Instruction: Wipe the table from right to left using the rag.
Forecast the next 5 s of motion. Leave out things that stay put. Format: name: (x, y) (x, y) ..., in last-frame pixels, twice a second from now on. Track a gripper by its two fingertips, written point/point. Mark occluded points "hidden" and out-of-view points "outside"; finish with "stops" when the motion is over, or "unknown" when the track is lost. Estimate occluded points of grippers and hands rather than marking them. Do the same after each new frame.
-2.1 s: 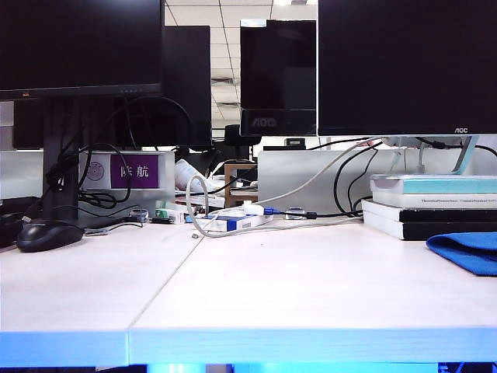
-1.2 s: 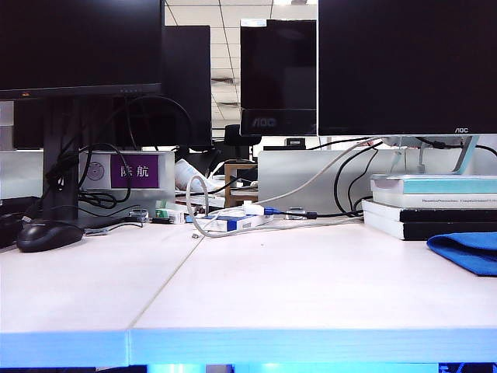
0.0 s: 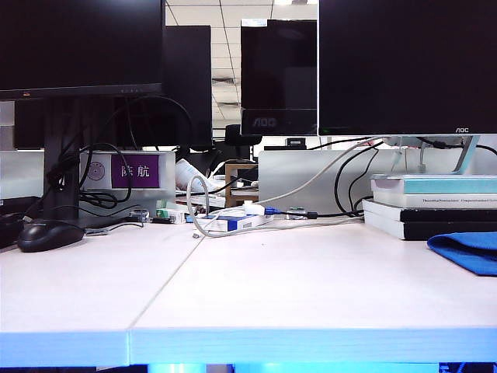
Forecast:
blue rag: (471, 252) (471, 252) (471, 252) (471, 252) (471, 252) (473, 250) (481, 249) (487, 249) (469, 260) (439, 263) (406, 264)
robot's right gripper: outside outside outside outside outside outside outside outside outside (455, 267)/(459, 268) (389, 266)/(394, 267)

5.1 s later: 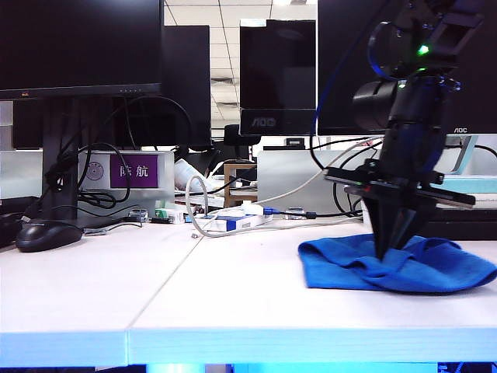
blue rag: (396, 264) (338, 268) (273, 271) (226, 271) (182, 271) (136, 271) (88, 272) (59, 268) (40, 267) (27, 268) (16, 265)
robot's right gripper: (382, 266)/(386, 267) (349, 268)/(353, 269) (277, 272)/(281, 274) (236, 269)/(241, 271) (195, 269)/(199, 271) (151, 268)/(155, 271) (102, 269)/(107, 272) (50, 271)/(54, 274) (21, 249)/(25, 253) outside outside

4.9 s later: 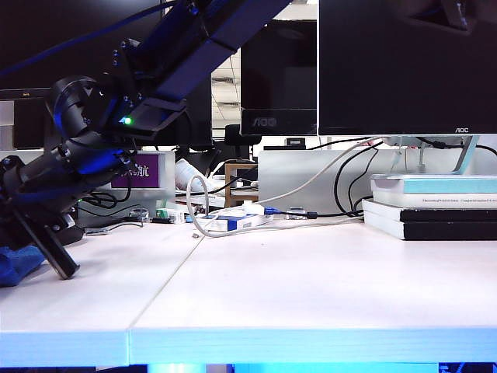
blue rag: (15, 264) (21, 269) (33, 274) (39, 275) (40, 275) (45, 278) (57, 275) (62, 271) (64, 269) stops
robot's right gripper: outside outside outside (11, 285)/(16, 287) (4, 282)/(9, 285) (5, 271)/(39, 286) (21, 264)/(65, 279) (18, 212)/(82, 235) (30, 221)/(99, 242) stops

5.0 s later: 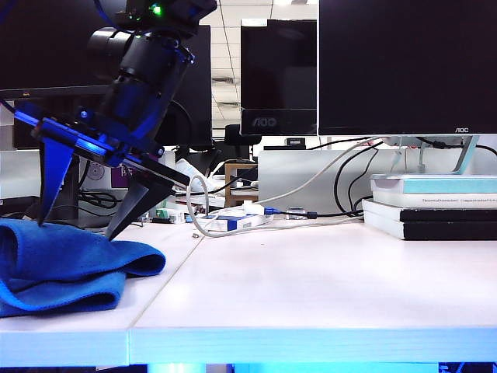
blue rag: (64, 268) (64, 269) (64, 270) (66, 271) (69, 261) (70, 276) stops
robot's left gripper: outside (9, 148)/(9, 148) (22, 217)/(22, 217) (19, 257)/(19, 257) (9, 265)/(9, 265) (17, 254)/(17, 254) (28, 158)/(28, 158) outside outside stops
robot's right gripper: (31, 224)/(101, 243) (32, 223)/(102, 242) (33, 223)/(102, 242) (32, 220)/(102, 238) (34, 150)/(102, 177) (66, 77)/(95, 93) outside outside outside outside outside

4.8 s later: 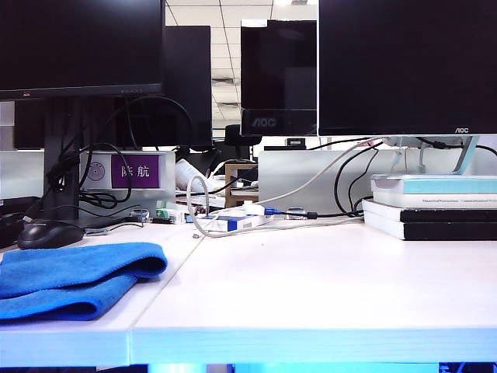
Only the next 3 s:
robot's right gripper: outside (448, 46)/(450, 46) (449, 70)/(452, 71) (449, 70)/(452, 71) (453, 69)/(456, 69) outside outside

